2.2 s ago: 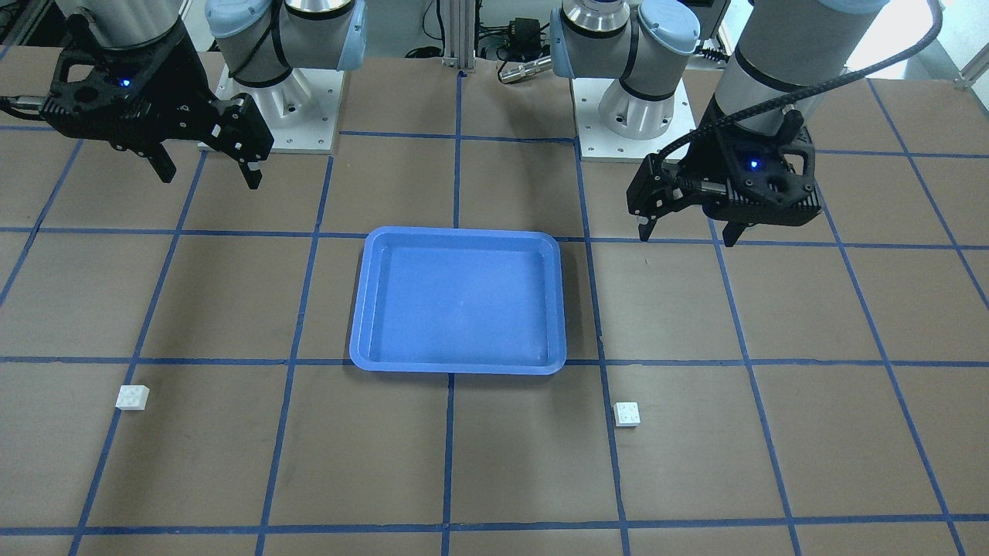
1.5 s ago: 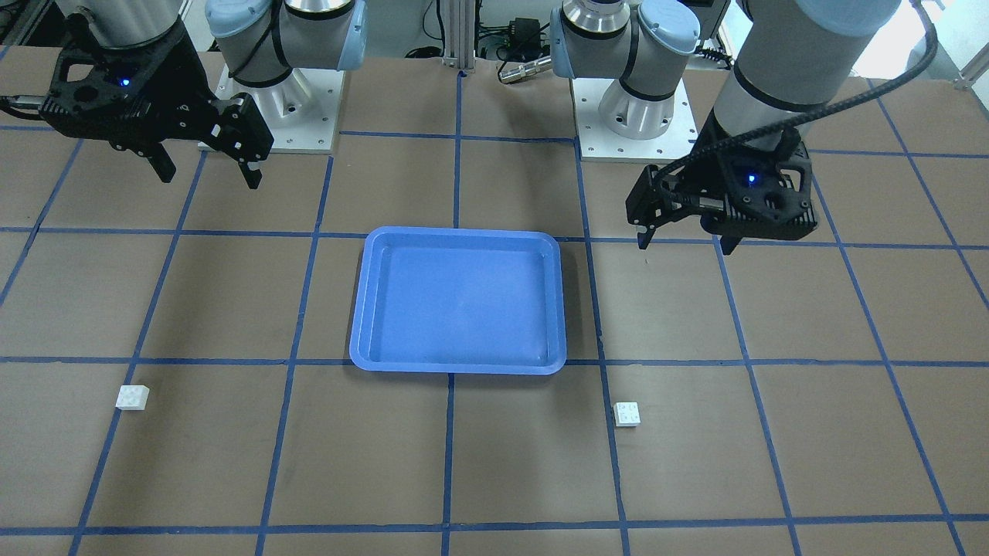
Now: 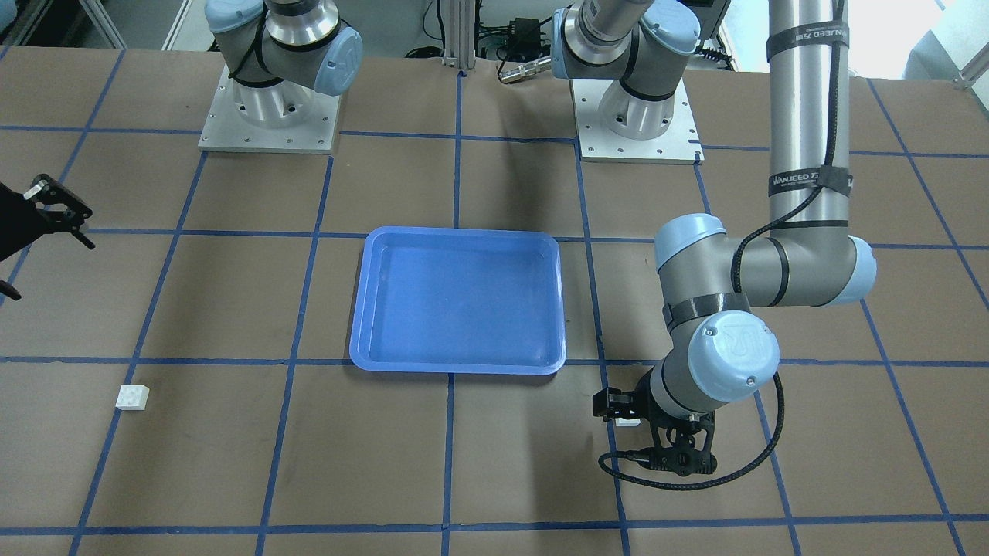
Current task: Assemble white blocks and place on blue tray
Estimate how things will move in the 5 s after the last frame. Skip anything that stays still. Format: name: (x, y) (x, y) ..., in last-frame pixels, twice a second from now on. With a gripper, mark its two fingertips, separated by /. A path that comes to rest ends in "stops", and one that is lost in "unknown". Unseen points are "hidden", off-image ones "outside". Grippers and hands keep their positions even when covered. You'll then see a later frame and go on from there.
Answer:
small white block: (133, 397) (133, 397) (133, 397) (133, 397) (133, 397) (135, 396) (137, 395) (145, 390) (202, 357) (284, 316) (376, 288)
small white block: (626, 414) (626, 414) (626, 414) (616, 407) (525, 346) hidden hidden hidden hidden (457, 304) (457, 304)
robot's left gripper: (666, 417)/(608, 413) (659, 418)/(605, 416) (638, 414)/(615, 414) (626, 403)/(604, 403) (512, 332)/(489, 332) (464, 301)/(443, 302) (465, 300)/(445, 301) (471, 301)/(441, 303) (487, 310)/(434, 311) (560, 308)/(500, 306) (659, 278)/(592, 274)
robot's right gripper: (91, 246)/(23, 292) (82, 302)/(26, 354) (108, 341)/(66, 398) (127, 353)/(94, 409) (140, 357)/(109, 412) (147, 364)/(120, 414) (146, 375)/(127, 409) (143, 381)/(132, 402) (197, 355)/(189, 377) (289, 304)/(288, 324) (374, 277)/(376, 296)

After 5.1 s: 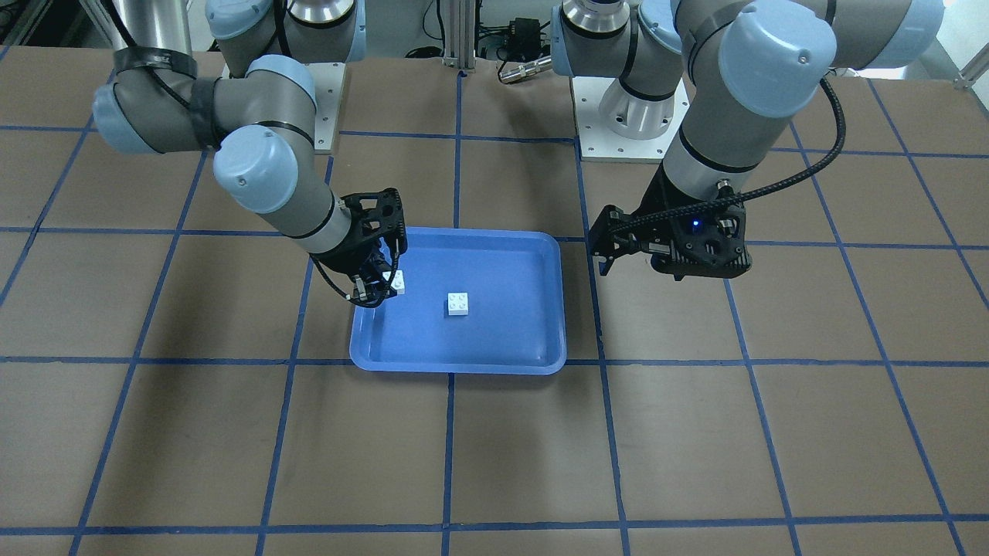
small white block: (396, 283) (423, 292) (430, 297) (432, 302) (434, 302) stops
robot's right gripper: (387, 275)/(389, 294) (422, 281)/(423, 300) (428, 295)/(428, 313) (430, 294)/(429, 312) (430, 291)/(430, 309) (434, 291)/(433, 309) (437, 293)/(437, 311) (439, 293)/(438, 311) (439, 281)/(436, 323) (432, 295)/(424, 341) (407, 284)/(392, 336)

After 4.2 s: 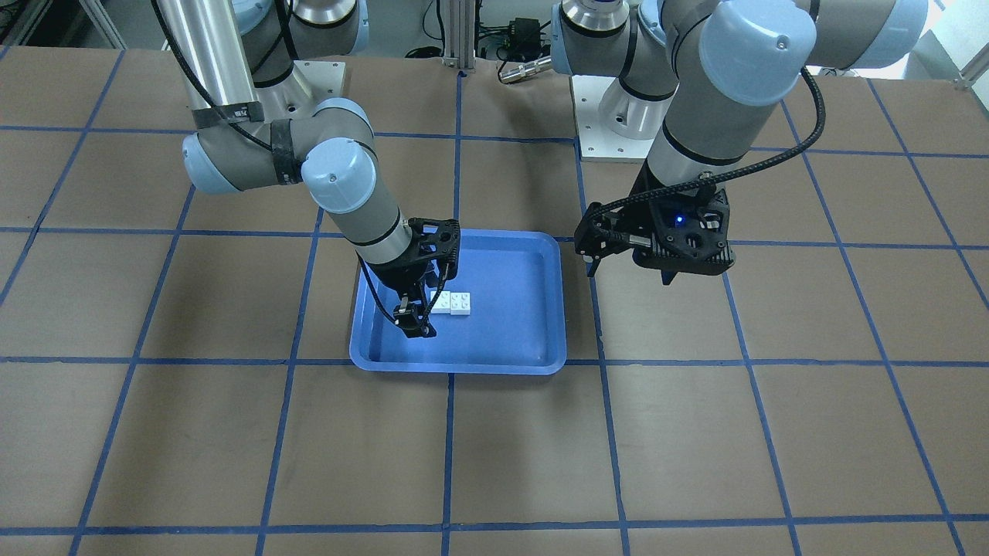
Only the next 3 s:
robot's right gripper: (436, 286)/(431, 332) (425, 294)/(414, 342) (381, 276)/(358, 332) (327, 217)/(284, 271) (300, 180)/(231, 216) (243, 165)/(157, 182) (230, 188)/(142, 186)

